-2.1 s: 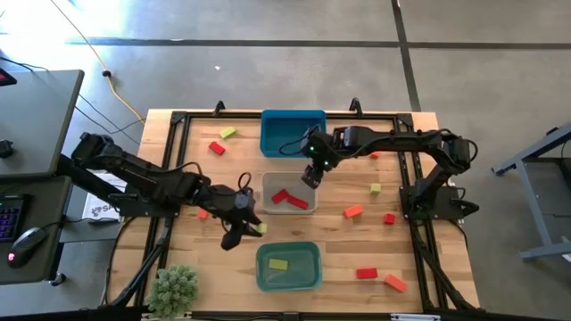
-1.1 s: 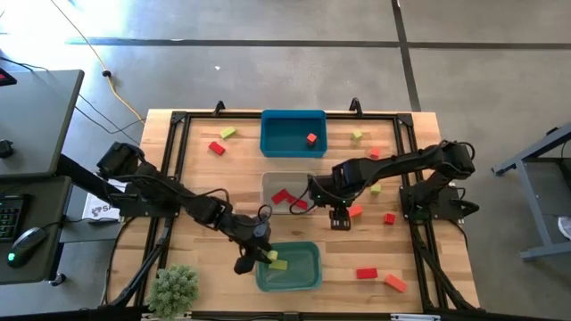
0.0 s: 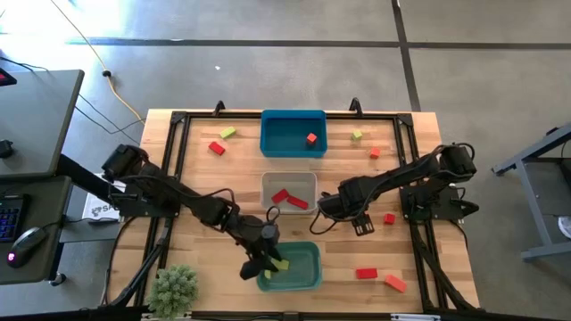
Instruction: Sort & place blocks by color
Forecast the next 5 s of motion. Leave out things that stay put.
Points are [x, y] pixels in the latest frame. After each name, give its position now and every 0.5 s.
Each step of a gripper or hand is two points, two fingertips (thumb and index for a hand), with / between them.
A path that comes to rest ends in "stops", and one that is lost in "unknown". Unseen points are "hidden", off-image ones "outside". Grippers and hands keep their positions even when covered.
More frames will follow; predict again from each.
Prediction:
orange rectangular block: hidden hidden hidden hidden hidden [310, 134] [305, 110] [306, 112] [307, 120] [309, 127] [309, 127]
robot's left gripper: [281, 260]/[278, 270] [282, 223]/[280, 233] [280, 181]/[281, 190] [273, 147]/[274, 156] [261, 130]/[264, 138] [251, 117]/[256, 124] [241, 108]/[247, 113] [239, 116]/[245, 120] [237, 115]/[243, 118] [235, 122]/[241, 125] [233, 97]/[239, 100]
robot's right gripper: [358, 218]/[354, 205] [357, 218]/[353, 205] [354, 218]/[354, 212] [341, 215]/[342, 209] [330, 182]/[332, 177] [312, 134]/[316, 129] [304, 114]/[307, 110] [307, 121]/[310, 118] [310, 125]/[314, 121] stops

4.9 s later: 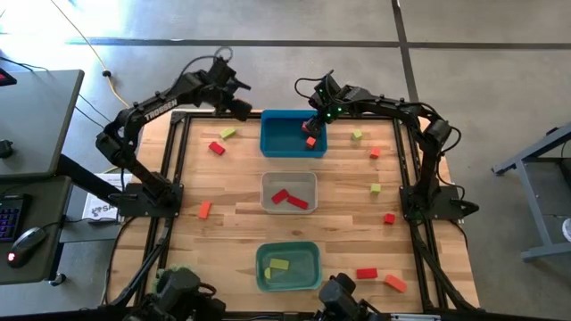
hand on the left: outside [164, 300]/[179, 299] [172, 299]/[187, 301] [179, 303]/[194, 307] outside [191, 310]/[205, 313] [189, 302]/[205, 307] [187, 293]/[204, 300] [189, 293]/[205, 300] [191, 292]/[206, 300] [195, 294]/[209, 302]
robot's left gripper: [235, 106]/[241, 109] [226, 75]/[232, 78] [228, 102]/[233, 106] [228, 114]/[232, 119] [230, 119]/[236, 125] [233, 133]/[239, 138] [229, 126]/[237, 130] [226, 123]/[234, 126] [227, 125]/[233, 129] stops

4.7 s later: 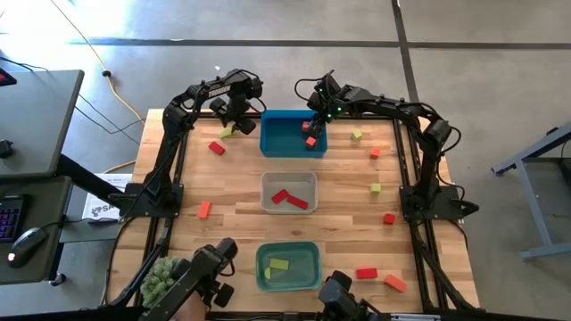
green rectangular block: [227, 132] [229, 133] [232, 135] [235, 136] [237, 138] stops
hand on the left: [192, 292]/[206, 300] [197, 296]/[210, 304] [201, 300]/[214, 307] [206, 304]/[219, 310] [205, 303]/[218, 309] [204, 302]/[217, 307] [203, 302]/[216, 307] [200, 307]/[213, 311] stops
robot's left gripper: [224, 128]/[231, 133] [224, 128]/[230, 133] [224, 127]/[230, 133] [234, 132]/[239, 139] [236, 135]/[241, 141] [238, 125]/[243, 131] [239, 126]/[243, 133] [233, 135]/[236, 142] [236, 135]/[239, 141] stops

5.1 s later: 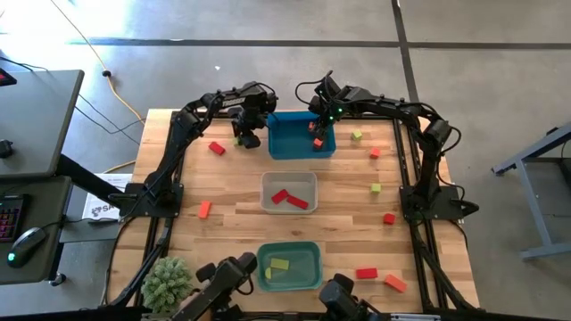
green rectangular block: [241, 140] hidden hidden hidden hidden hidden hidden hidden hidden [295, 266] [295, 266]
robot's left gripper: [236, 139]/[238, 143] [236, 134]/[238, 138] [247, 131]/[248, 135] [262, 155]/[262, 160] [269, 185]/[268, 190] [276, 216]/[276, 222] [278, 242]/[279, 249] [282, 249]/[283, 256] [283, 244]/[284, 257] [286, 225]/[286, 238] [274, 172]/[275, 186]
robot's right gripper: [312, 130]/[316, 123] [314, 122]/[319, 116] [318, 129]/[324, 124] [323, 156]/[329, 149] [340, 167]/[344, 158] [347, 159]/[352, 150] [354, 158]/[361, 150] [362, 167]/[369, 159] [364, 164]/[370, 156] [363, 166]/[370, 158] [363, 177]/[372, 171]

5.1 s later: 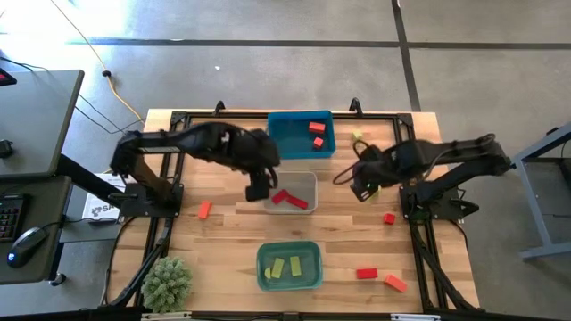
red rectangular block: [367, 273] [367, 273] [367, 273] [367, 273] hidden hidden hidden hidden [310, 178] [299, 174] [299, 187]
robot's left gripper: [272, 163]/[273, 177] [266, 139]/[269, 152] [265, 137]/[268, 150] [262, 139]/[266, 151] [262, 139]/[266, 151] [258, 127]/[263, 140] [249, 108]/[253, 120] [237, 93]/[242, 104] [232, 88]/[238, 98] stops
robot's right gripper: [366, 183]/[375, 176] [358, 226]/[364, 218] [362, 253]/[366, 239] [369, 279]/[369, 263] [370, 280]/[370, 265] [365, 277]/[366, 270] [354, 256]/[356, 250] [335, 211]/[338, 206] [305, 181]/[307, 176] [297, 183]/[299, 178] [299, 193]/[301, 186]

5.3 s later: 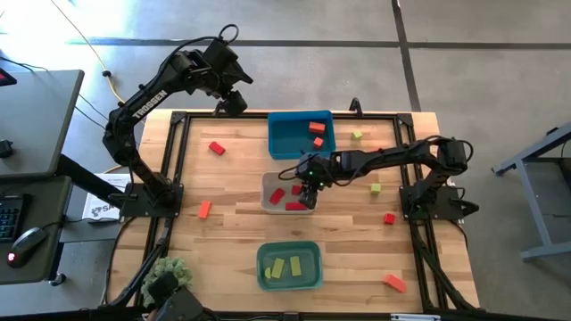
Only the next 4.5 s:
orange cube: hidden hidden [375, 152] [375, 152] [375, 152] [375, 152] [374, 153] [374, 153] hidden [327, 103]
robot's right gripper: [298, 194]/[302, 185] [311, 176]/[314, 166] [339, 162]/[343, 152] [358, 151]/[367, 144] [369, 142]/[380, 141] [374, 144]/[384, 146] [371, 151]/[381, 154] [369, 152]/[374, 153] [353, 128]/[358, 128] [324, 105]/[328, 103]

